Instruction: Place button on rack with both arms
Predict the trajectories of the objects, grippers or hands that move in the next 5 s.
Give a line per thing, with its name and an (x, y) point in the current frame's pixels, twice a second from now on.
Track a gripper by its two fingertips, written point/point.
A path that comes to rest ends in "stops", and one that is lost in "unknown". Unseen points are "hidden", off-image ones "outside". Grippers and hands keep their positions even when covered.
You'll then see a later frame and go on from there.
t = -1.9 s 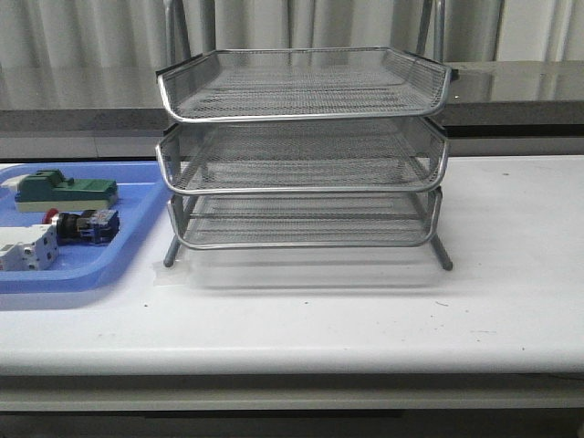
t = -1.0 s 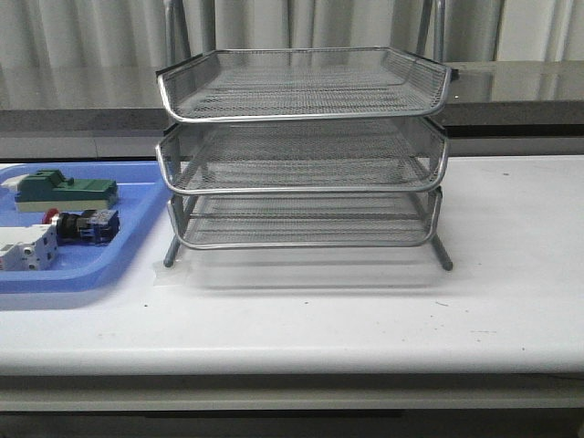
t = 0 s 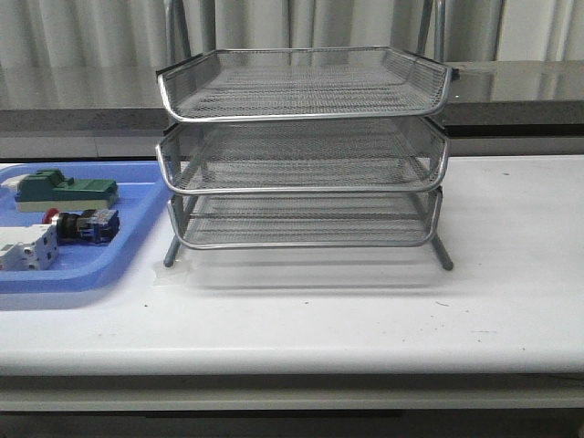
silver wire mesh tray: (302, 155) (302, 155) (302, 155) (302, 155) (302, 155) (301, 162) (304, 186) (307, 200) stops
robot's right gripper: outside outside (489, 109)/(528, 150) (425, 155)/(452, 192) (391, 178)/(408, 202) (397, 205)/(407, 220) (431, 263)/(443, 282) (449, 264)/(463, 283) (463, 242)/(505, 285) outside outside

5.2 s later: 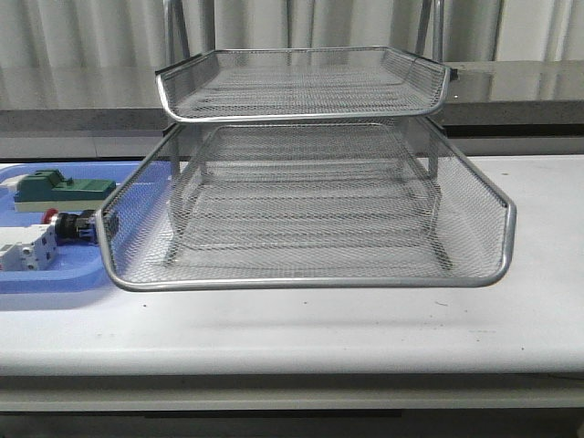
robot's left gripper: outside outside outside outside outside outside outside outside outside (30, 143)/(53, 169) (70, 195)/(83, 221)

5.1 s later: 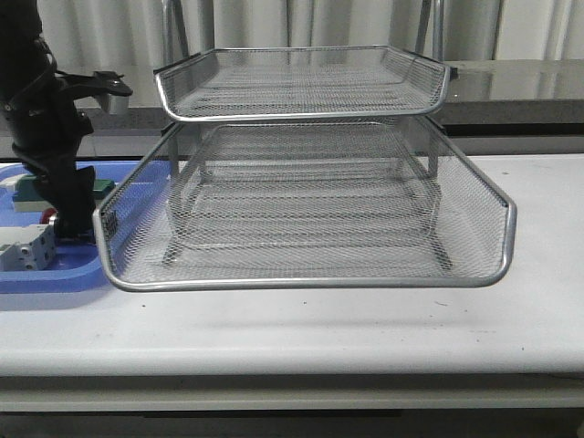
red push button switch: (81, 226) (80, 221) (79, 216) (81, 163) (59, 71) (122, 18) (220, 105) (282, 183) (287, 198) (289, 208) (289, 208)
robot's left gripper: (74, 201)/(85, 227) (88, 223)/(98, 250) (93, 232)/(99, 248) (98, 163)/(107, 174) (74, 70)/(86, 80) (130, 5)/(140, 16) (296, 102)/(306, 118) (311, 182)/(320, 202) (312, 173)/(328, 205) (279, 105)/(301, 128) outside

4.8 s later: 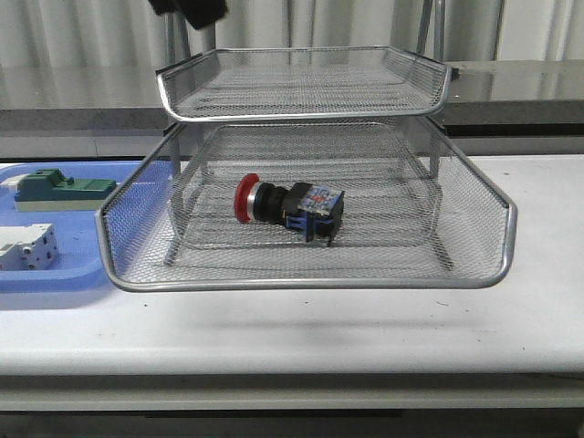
robot's left gripper: (183, 0)/(209, 13) outside outside outside outside outside stops
robot's right gripper: outside outside outside outside outside outside outside (551, 89)/(551, 89) (371, 269)/(371, 269) (328, 369)/(328, 369) (297, 327)/(297, 327)

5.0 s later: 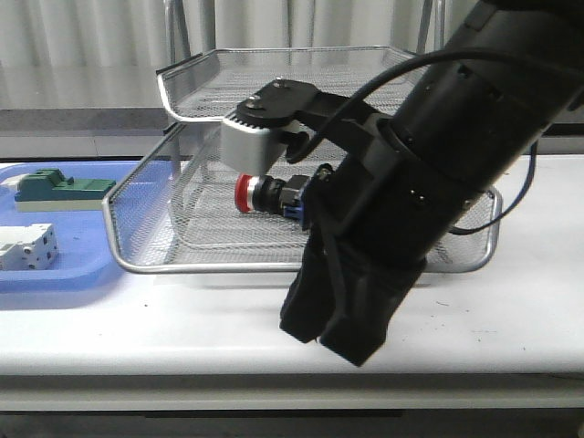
red push button switch: (286, 199) (293, 154) stops
silver wire mesh tray: (303, 195) (304, 160) stops
robot's right gripper: (297, 327)/(297, 327) (338, 234)/(338, 234) (338, 222)/(338, 222) (437, 44)/(437, 44) outside outside outside outside outside outside outside

